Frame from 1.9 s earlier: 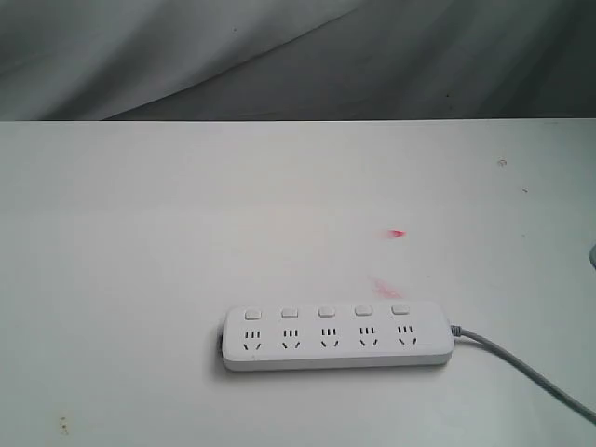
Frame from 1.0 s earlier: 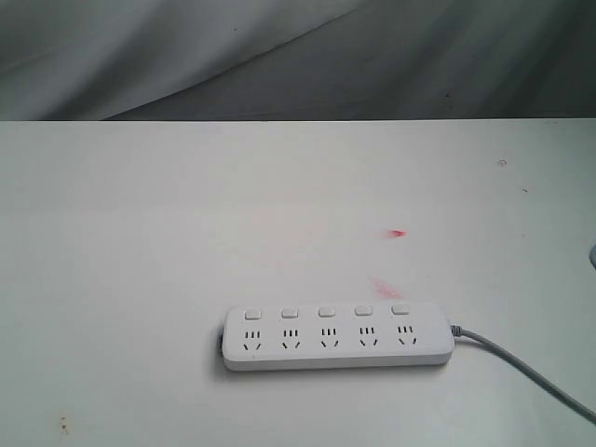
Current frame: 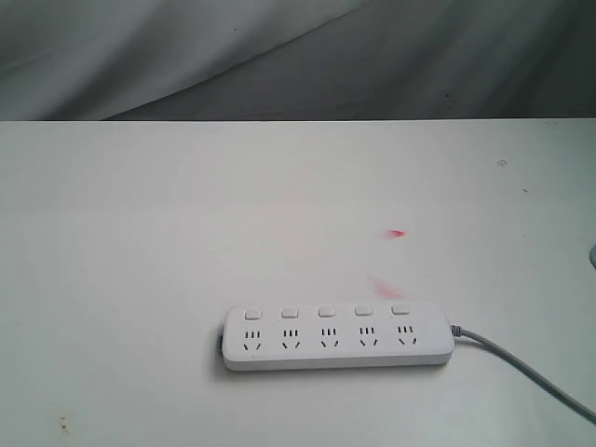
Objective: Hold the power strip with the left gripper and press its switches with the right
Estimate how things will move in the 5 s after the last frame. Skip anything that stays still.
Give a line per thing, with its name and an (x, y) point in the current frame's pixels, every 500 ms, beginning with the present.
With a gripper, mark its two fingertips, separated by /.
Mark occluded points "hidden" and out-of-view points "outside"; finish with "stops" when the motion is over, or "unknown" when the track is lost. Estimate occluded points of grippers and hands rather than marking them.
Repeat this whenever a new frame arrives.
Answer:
robot's left gripper: outside outside outside outside (4, 11)/(4, 12) (81, 136)/(81, 137) (94, 195)/(94, 196) (78, 221)/(78, 222) (82, 210)/(82, 223) (84, 199)/(76, 282) (184, 285)/(154, 361)

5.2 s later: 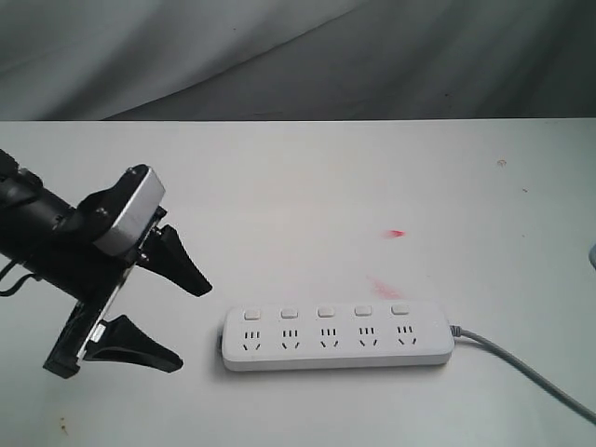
robot's left gripper: (209, 289)/(187, 360) (227, 297)/(212, 363) (227, 267)/(228, 344) (234, 270)/(239, 339) (240, 285)/(240, 353) (241, 303)/(239, 370) (250, 299)/(254, 364) (248, 307)/(251, 355) stops

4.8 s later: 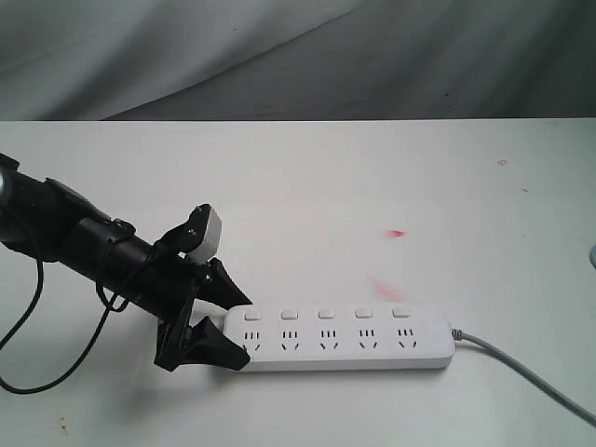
robot's right gripper: outside outside outside (470, 59)/(470, 59) (345, 216)/(345, 216) (265, 258)/(268, 247) (256, 270)/(270, 240) (240, 299)/(251, 263) (243, 312)/(253, 276) (240, 320)/(251, 283) (243, 319)/(255, 284)

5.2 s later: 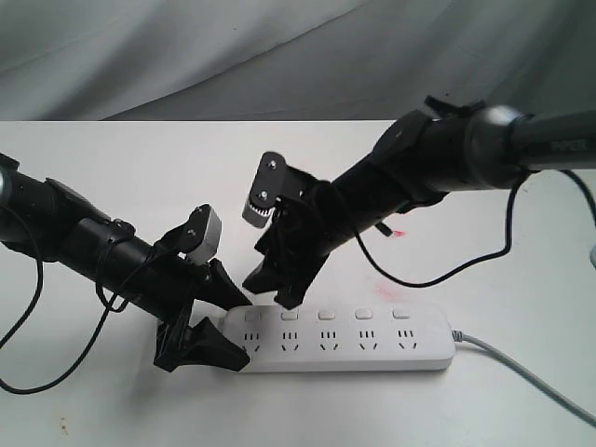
robot's right gripper: (244, 290)/(256, 253) (276, 281)/(285, 246) (277, 300)/(286, 265) (275, 318)/(285, 283) (275, 318)/(285, 283) (276, 304)/(287, 269) (278, 315)/(288, 281) (281, 320)/(293, 287) (295, 267)/(307, 233) (316, 298)/(328, 264) (315, 296)/(327, 262)

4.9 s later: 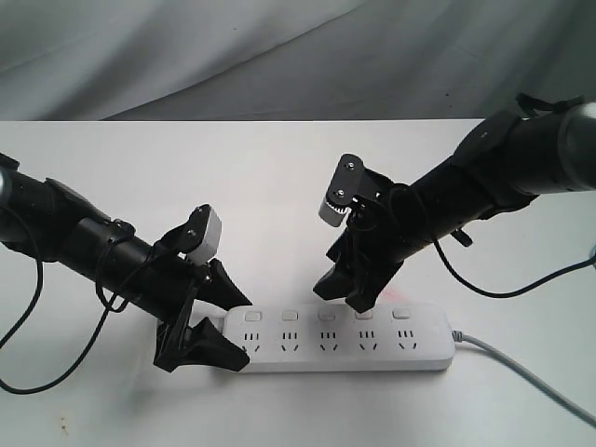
robot's right gripper: (315, 296)/(327, 262) (321, 311)/(333, 277) (317, 305)/(330, 271) (318, 318)/(332, 286) (328, 293)/(341, 259) (352, 296)/(366, 262) (355, 298)/(370, 265) (352, 313)/(367, 280) (350, 321)/(365, 290) (355, 324)/(373, 295) (366, 285)/(383, 253)

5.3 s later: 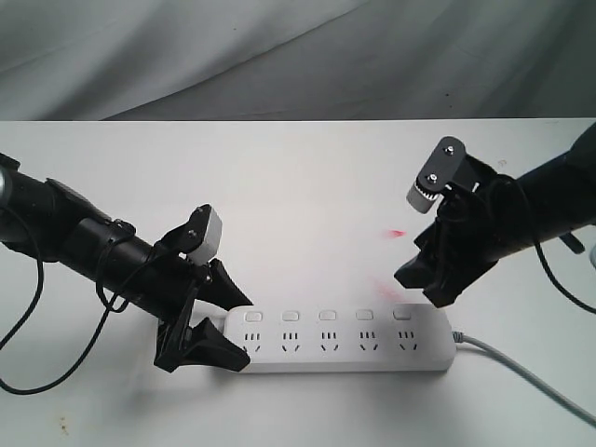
robot's right gripper: (399, 283)/(417, 251) (397, 305)/(417, 274) (396, 315)/(415, 284) (396, 319)/(416, 290) (398, 322)/(418, 294) (408, 271)/(431, 239) (501, 66)/(556, 37) outside stops

